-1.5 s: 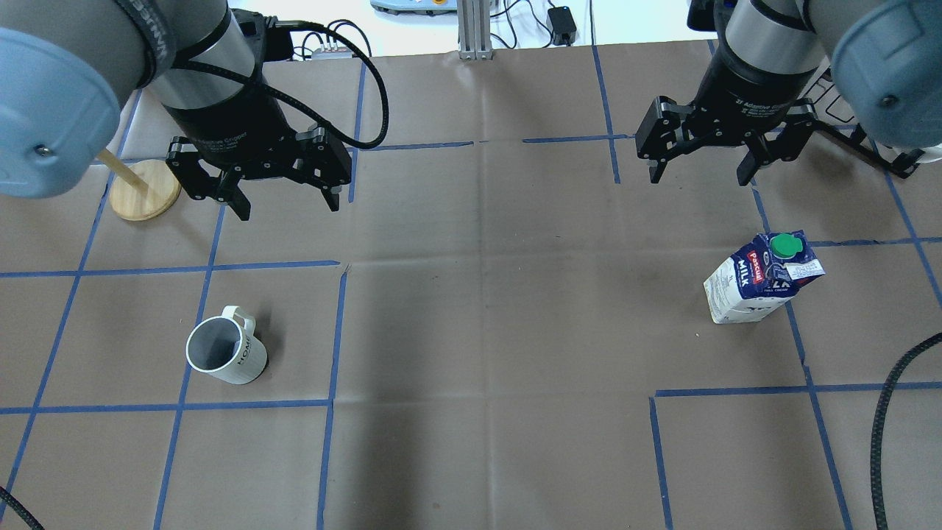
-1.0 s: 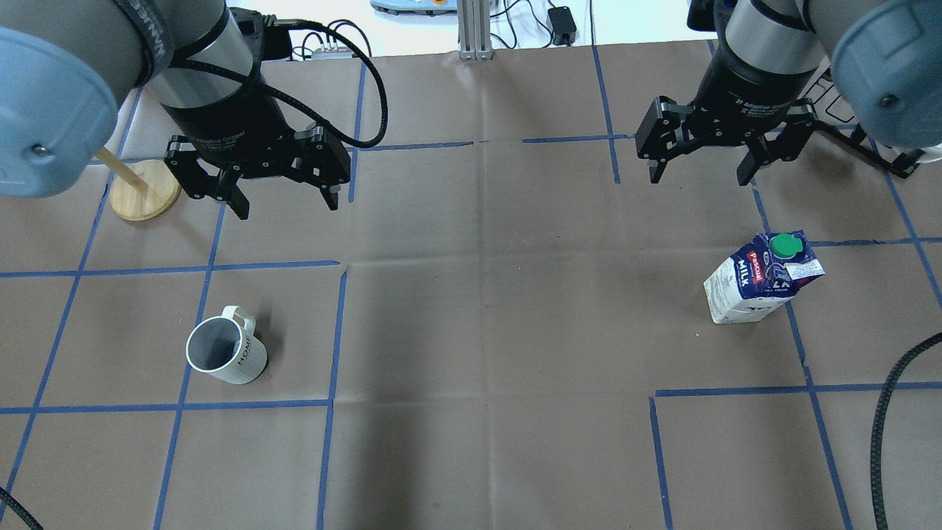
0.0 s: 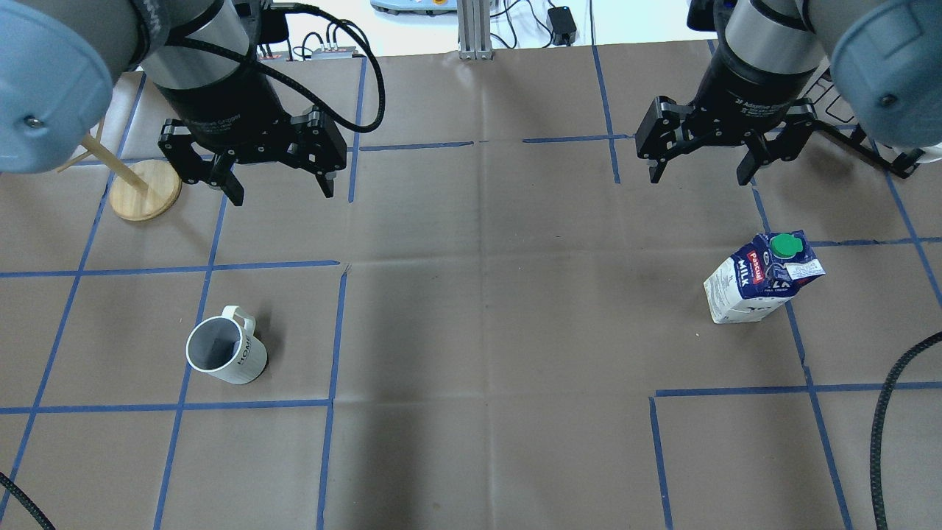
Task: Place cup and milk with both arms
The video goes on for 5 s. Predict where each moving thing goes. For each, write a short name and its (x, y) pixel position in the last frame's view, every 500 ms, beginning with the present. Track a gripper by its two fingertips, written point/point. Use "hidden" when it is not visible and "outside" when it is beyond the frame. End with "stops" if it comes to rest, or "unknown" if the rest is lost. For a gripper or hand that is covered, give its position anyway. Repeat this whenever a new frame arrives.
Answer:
white mug: (227, 346) (227, 346) (227, 346) (227, 346) (227, 346) (227, 346) (227, 346) (229, 342) (250, 304) (333, 242) (397, 206)
robot's left gripper: (238, 195)/(321, 188) (231, 205)/(310, 201) (172, 252)/(241, 256) (140, 320)/(201, 322) (161, 336)/(216, 337) (173, 342)/(225, 343) (186, 342)/(222, 343) (205, 345)/(207, 345) (219, 308)/(221, 308) (302, 244)/(305, 244) (372, 206)/(374, 205)
robot's right gripper: (657, 176)/(738, 179) (657, 176)/(738, 179) (660, 173)/(740, 176) (680, 164)/(759, 167) (683, 165)/(765, 168) (675, 173)/(757, 175) (680, 187)/(765, 189) (677, 193)/(763, 197) stops

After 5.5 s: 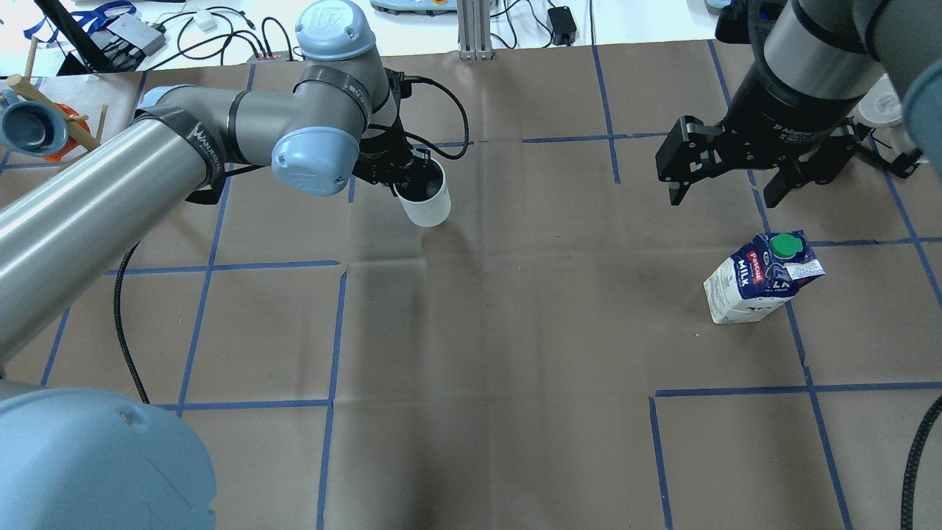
white mug: (422, 191) (445, 179) (465, 168) stops
robot's left gripper: (398, 192)/(400, 192) (425, 174)/(427, 174) (439, 167)/(448, 167) (414, 160)/(460, 159) (334, 135)/(397, 136) (212, 157)/(295, 156) (150, 202)/(244, 199) (141, 205)/(237, 201) (139, 208)/(236, 204) (138, 210)/(234, 208) (141, 236)/(236, 233)
robot's right gripper: (677, 197)/(764, 200) (677, 197)/(764, 200) (677, 197)/(763, 200) (683, 196)/(769, 196) (748, 190)/(836, 182) (835, 192)/(924, 182) (812, 217)/(892, 208) (781, 238)/(854, 232) (763, 253)/(832, 247) (750, 253)/(815, 248) (750, 255)/(812, 250)

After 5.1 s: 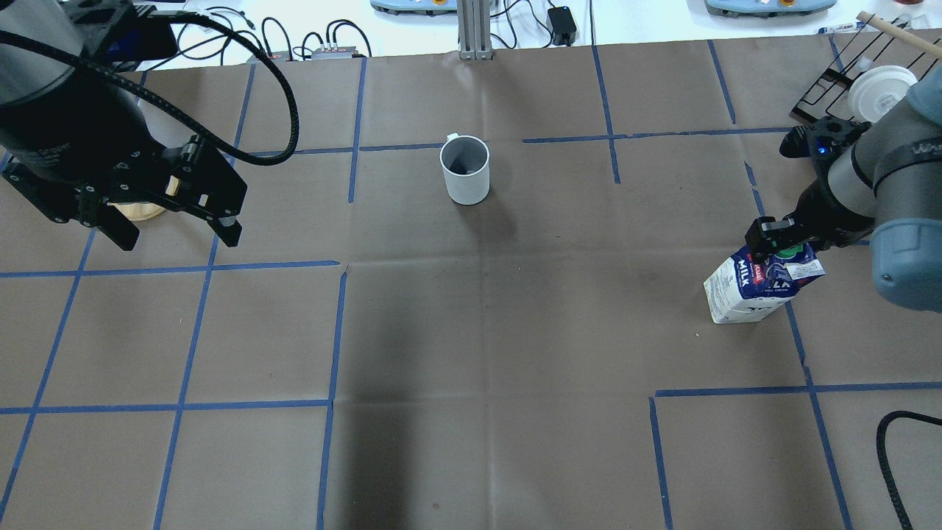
blue and white milk carton: (761, 278) (766, 272) (787, 252) (730, 202) (652, 146) (580, 119) (533, 113) (521, 121) (517, 134) (518, 142) (518, 146)
robot's left gripper: (139, 240)/(234, 236) (129, 245)/(223, 239) (130, 248)/(224, 241) (130, 249)/(223, 242) (127, 250)/(221, 243) stops
robot's right gripper: (752, 255)/(810, 251) (766, 249)/(801, 246) (795, 209)/(836, 207) (765, 167)/(807, 167) (656, 100)/(695, 101) (561, 78)/(597, 80) (519, 75)/(551, 79) (503, 90)/(535, 92) (505, 99)/(537, 99) (498, 90)/(552, 90) (513, 70)/(575, 67)

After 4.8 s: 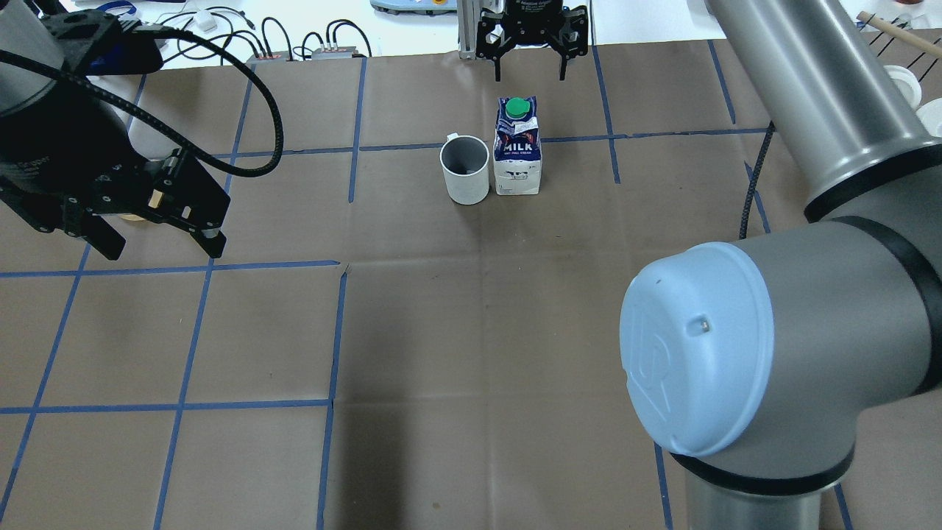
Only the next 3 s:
robot's left gripper: (124, 251)/(217, 249) (124, 251)/(217, 249) (124, 251)/(217, 249) (122, 254)/(216, 251) (119, 276)/(213, 273) (101, 308)/(195, 298) (97, 315)/(191, 303)
robot's right gripper: (504, 77)/(562, 76) (530, 68)/(598, 63) (577, 120)/(646, 115) (620, 178)/(696, 177) (643, 205)/(723, 206) (659, 198)/(740, 201) (659, 202)/(740, 205)

